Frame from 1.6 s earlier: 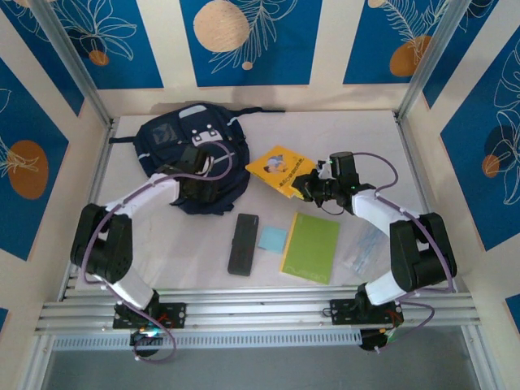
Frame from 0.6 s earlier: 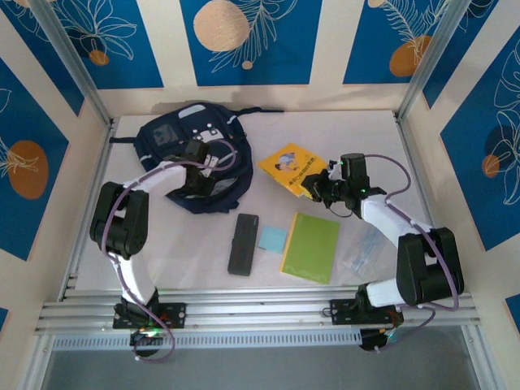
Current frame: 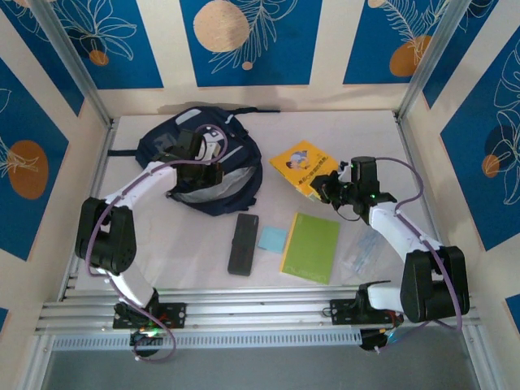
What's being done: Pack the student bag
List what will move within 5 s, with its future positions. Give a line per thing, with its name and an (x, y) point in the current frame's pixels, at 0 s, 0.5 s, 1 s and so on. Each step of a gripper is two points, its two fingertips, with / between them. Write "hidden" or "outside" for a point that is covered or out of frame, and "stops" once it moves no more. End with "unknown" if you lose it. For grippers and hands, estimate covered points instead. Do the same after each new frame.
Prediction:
yellow picture book: (305, 169) (275, 166) (245, 162) (220, 159) (217, 159) (215, 158) hidden hidden hidden hidden hidden
left gripper: (222, 172)/(219, 178) (221, 162)/(219, 168) (219, 152)/(218, 158) (218, 144)/(217, 150) (217, 147)/(215, 152) (229, 162)/(227, 169) (261, 198)/(258, 208) (285, 236)/(280, 245) (294, 252)/(290, 259) stops
right gripper: (311, 183)/(313, 188) (282, 177)/(284, 183) (253, 171)/(254, 177) (230, 166)/(232, 173) (232, 164)/(240, 178) (250, 177)/(264, 194) (291, 213)/(312, 229) (315, 240)/(337, 255) (321, 250)/(340, 263) (318, 246)/(334, 260) (316, 241)/(330, 253)

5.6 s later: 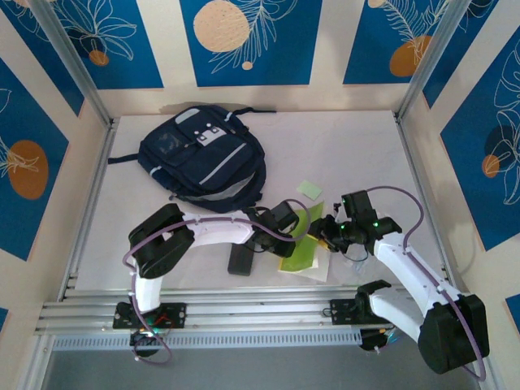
green notebook with yellow spine: (305, 242) (305, 242) (305, 243) (305, 242) (305, 242) (301, 241) (296, 217) (282, 201) (262, 194) (255, 190) (255, 188)
left gripper: (292, 249)/(288, 257) (292, 249)/(288, 257) (292, 249)/(288, 257) (292, 249)/(288, 257) (292, 249)/(288, 257) (292, 243)/(288, 253) (266, 206)/(269, 217) (247, 188)/(251, 200) (236, 187)/(238, 201) stops
right gripper: (309, 234)/(323, 245) (310, 236)/(323, 245) (315, 238)/(325, 245) (313, 237)/(322, 243) (310, 235)/(318, 241) (312, 236)/(317, 240) (297, 199)/(300, 203) (285, 183)/(286, 188) (278, 188)/(278, 193) (273, 188)/(280, 196) (271, 187)/(289, 199)

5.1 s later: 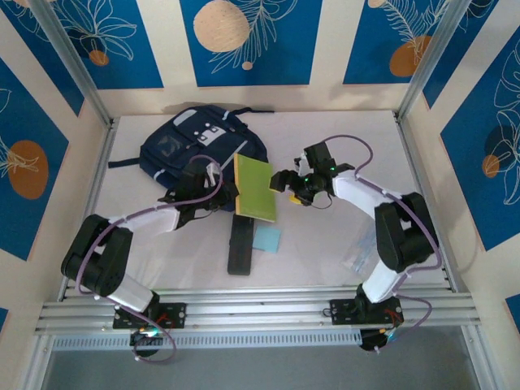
navy blue backpack: (206, 157) (206, 157) (206, 157) (206, 157) (206, 157) (206, 157) (206, 157) (207, 157) (212, 156) (216, 158) (217, 159)
green notebook with yellow spine: (255, 188) (251, 155) (249, 148) (256, 152) (283, 156) (314, 165) (322, 168) (320, 169) (315, 167) (281, 164) (232, 160)
left gripper: (238, 189)/(239, 197) (235, 168)/(237, 174) (237, 164)/(239, 170) (243, 166)/(238, 175) (249, 173)/(236, 185) (251, 188)/(245, 199) (249, 188)/(243, 198) (247, 189)/(243, 196) (245, 171)/(241, 180) (246, 161)/(243, 168) (249, 158)/(245, 166)
right gripper: (271, 187)/(291, 199) (263, 177)/(278, 197) (255, 172)/(262, 188) (263, 169)/(266, 177) (288, 171)/(290, 177) (317, 177)/(319, 184) (324, 182)/(326, 188) (323, 183)/(325, 189) (321, 183)/(323, 188) (291, 175)/(292, 181) (243, 169)/(245, 175)

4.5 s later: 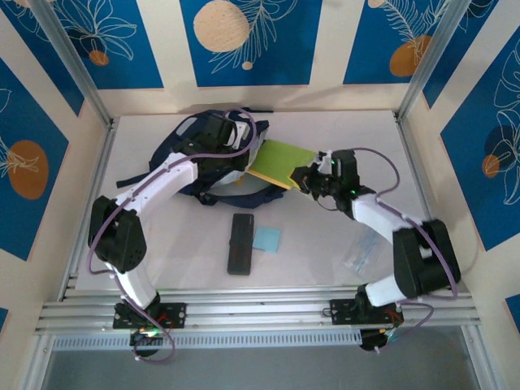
navy blue backpack: (216, 158) (217, 159) (218, 159) (232, 167) (231, 167) (231, 167) (235, 164) stops
green notebook with yellow spine: (281, 164) (232, 160) (231, 165) hidden hidden hidden hidden hidden hidden hidden hidden
left gripper: (246, 161)/(243, 168) (249, 158)/(245, 166) (249, 158)/(246, 165) (260, 158)/(252, 171) (247, 188)/(235, 202) (224, 193)/(217, 209) (218, 194)/(215, 204) (218, 193)/(216, 199) stops
right gripper: (291, 175)/(292, 181) (243, 169)/(245, 175) (249, 165)/(246, 182) (275, 173)/(292, 187) (278, 178)/(303, 193) (249, 199)/(273, 209) (235, 208)/(254, 214) (227, 209)/(239, 214) (224, 206)/(230, 211) (229, 206)/(233, 211) (242, 206)/(245, 211)

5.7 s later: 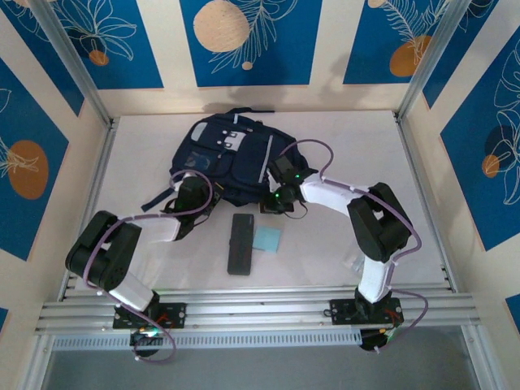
left gripper: (221, 188)/(219, 194) (221, 188)/(219, 195) (221, 189)/(219, 195) (221, 189)/(219, 196) (217, 189)/(215, 195) (223, 189)/(221, 195) (230, 188)/(228, 195) (232, 187)/(230, 194) (234, 187)/(232, 193) (226, 186)/(223, 192) (214, 181)/(210, 190)
right gripper: (260, 206)/(263, 210) (248, 204)/(251, 210) (237, 202)/(239, 209) (225, 201)/(227, 209) (254, 206)/(257, 213) (243, 201)/(246, 208) (231, 200)/(234, 207) (232, 201)/(235, 208) (238, 200)/(241, 206) (261, 198)/(263, 203) (268, 195)/(270, 201)

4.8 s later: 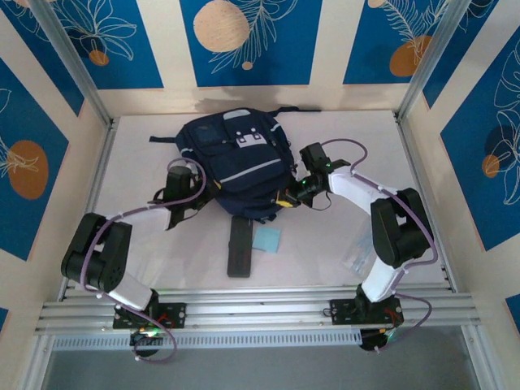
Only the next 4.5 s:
left gripper: (219, 184)/(216, 191) (208, 176)/(202, 190) (222, 192)/(210, 206) (222, 196)/(220, 202) (211, 192)/(208, 197) (213, 191)/(210, 197) stops
right gripper: (276, 197)/(278, 202) (256, 193)/(258, 199) (251, 191)/(253, 198) (259, 192)/(261, 198) (265, 188)/(271, 196) (233, 187)/(246, 194) (225, 191)/(235, 195) (233, 189)/(241, 194) (246, 185)/(251, 191) (250, 179)/(252, 184)

